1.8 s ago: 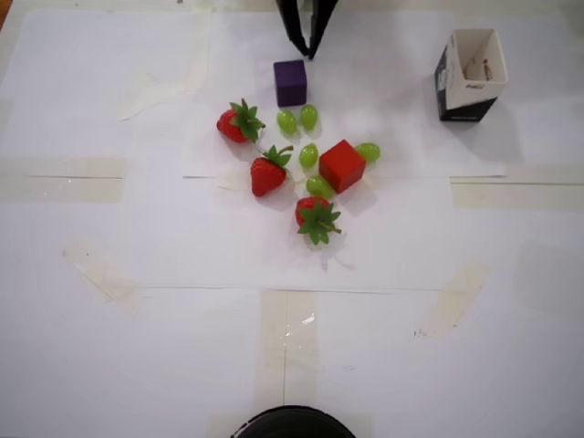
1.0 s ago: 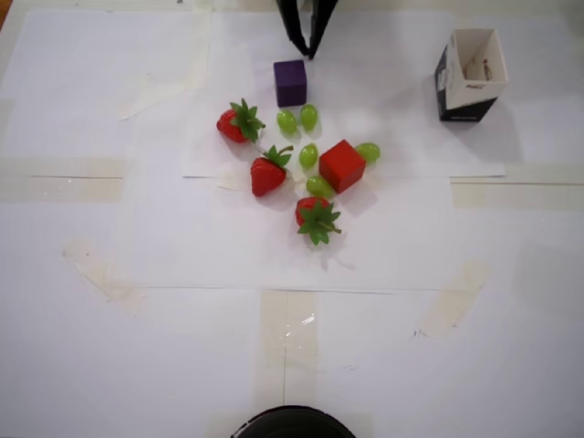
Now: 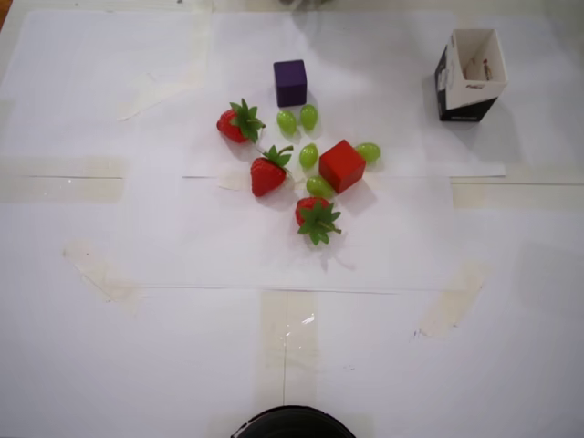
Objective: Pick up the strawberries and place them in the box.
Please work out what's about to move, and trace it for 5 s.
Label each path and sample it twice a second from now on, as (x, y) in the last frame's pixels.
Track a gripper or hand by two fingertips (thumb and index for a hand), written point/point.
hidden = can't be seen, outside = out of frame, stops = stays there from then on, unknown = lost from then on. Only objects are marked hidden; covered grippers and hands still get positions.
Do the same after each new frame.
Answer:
red strawberry: (239, 123) (239, 123) (239, 123) (239, 123) (238, 123) (237, 124) (238, 124) (242, 123) hidden (328, 16) (447, 7)
black robot gripper: outside (239, 16)/(246, 21) (230, 57)/(249, 52) (206, 107)/(258, 95) (197, 126)/(263, 113) (203, 131)/(264, 118) (209, 133)/(265, 121) (216, 133)/(265, 122) (215, 129)/(260, 117) (288, 48)/(327, 33) (424, 25)/(455, 3)

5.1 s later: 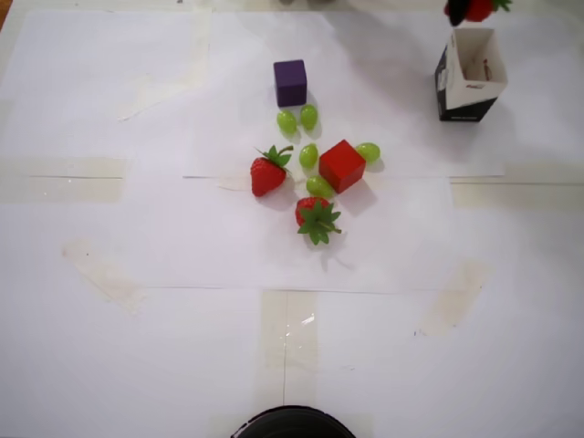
red strawberry: (476, 5) (496, 25) (480, 59) (474, 73) stops
red strawberry: (269, 172) (269, 172) (269, 172) (269, 172) (269, 172) (269, 172) (271, 172) (273, 179) (273, 186) (272, 180) (270, 175)
green grape: (319, 187) (319, 187) (319, 187) (319, 187) (319, 187) (319, 187) hidden hidden hidden (308, 192) (307, 192)
black robot gripper: (454, 24)/(484, 0) (477, 47)/(500, 18) (434, 58)/(467, 21) (315, 98)/(365, 59) (231, 166)/(298, 135) (237, 187)/(299, 162) (247, 185)/(299, 165) (254, 177)/(294, 165) (250, 178)/(294, 163) (238, 192)/(299, 165) (240, 192)/(297, 166)

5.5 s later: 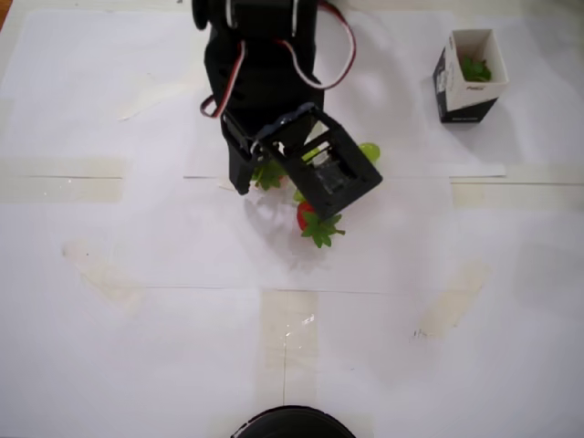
red strawberry: (268, 170) (271, 161) (269, 152) (262, 146) (259, 142) (265, 145) (267, 145) hidden (503, 12) (475, 47) (475, 47)
black robot gripper: (243, 193)/(295, 167) (252, 181)/(292, 160) (242, 172)/(287, 153) (224, 167)/(280, 147) (233, 160)/(278, 143) (242, 160)/(284, 145) (245, 159)/(286, 144) (422, 12)/(452, 0) (478, 45)/(503, 14) (466, 85)/(493, 37) (317, 163)/(384, 116)

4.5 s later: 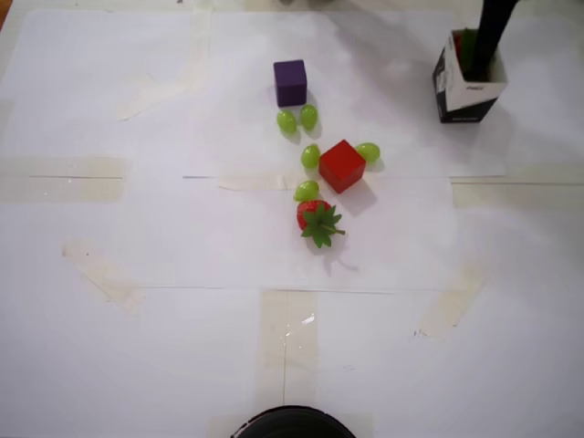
red strawberry: (475, 47) (475, 47) (475, 47) (475, 47) (475, 47) (475, 47) (475, 46) (475, 43) (483, 39) hidden (489, 35)
red strawberry: (318, 222) (318, 222) (318, 222) (318, 222) (322, 220) (328, 219) (361, 192) (448, 101) (488, 59) (496, 55) (497, 50)
black and white box: (470, 77) (470, 77) (470, 77) (470, 77) (470, 77) (470, 77) (470, 76) (469, 73) (475, 69) stops
black robot gripper: (476, 80)/(500, 32) (327, 158)/(391, 111) (263, 196)/(358, 166) (278, 228)/(356, 207) (291, 233)/(352, 215) (303, 234)/(349, 217) (342, 210)/(379, 189) (438, 126)/(463, 97) (482, 86)/(503, 53) (473, 79)/(501, 44) (470, 60)/(512, 14)

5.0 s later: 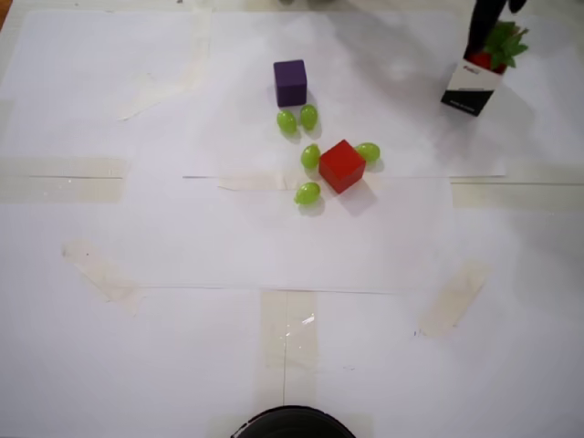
red strawberry: (489, 35) (489, 35) (489, 35) (489, 35) (489, 35) (489, 35) (483, 37) (477, 39) (477, 40) (475, 38) (459, 30)
red strawberry: (496, 50) (495, 49) (495, 48) (495, 48) (495, 48) (495, 48) (491, 52) (489, 56) (489, 56) (487, 54) (470, 42)
black and white box: (478, 68) (478, 68) (478, 68) (478, 68) (478, 68) (478, 68) (475, 69) (472, 70) (472, 71) (470, 70) (459, 66)
purple cube: (290, 83) (290, 83) (290, 83) (290, 83) (294, 83) (297, 83) (301, 81) stops
black robot gripper: (470, 58)/(514, 11) (376, 43)/(392, 34) (332, 43)/(339, 47) (312, 56)/(319, 61) (306, 62)/(312, 66) (308, 60)/(314, 65) (308, 58)/(315, 63) (308, 56)/(315, 60) (306, 55)/(312, 59) stops
human hand: outside outside outside outside outside outside outside (495, 33)/(433, 57) outside outside (478, 26)/(422, 64)

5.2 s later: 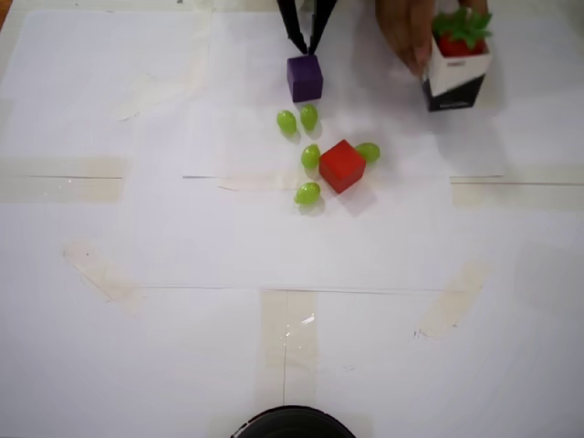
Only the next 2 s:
red strawberry: (453, 26) (477, 45) stops
red strawberry: (464, 37) (487, 61) stops
black and white box: (455, 64) (473, 77) stops
human hand: (478, 26)/(422, 64) (489, 38)/(445, 75) outside outside (582, 35)/(557, 32)

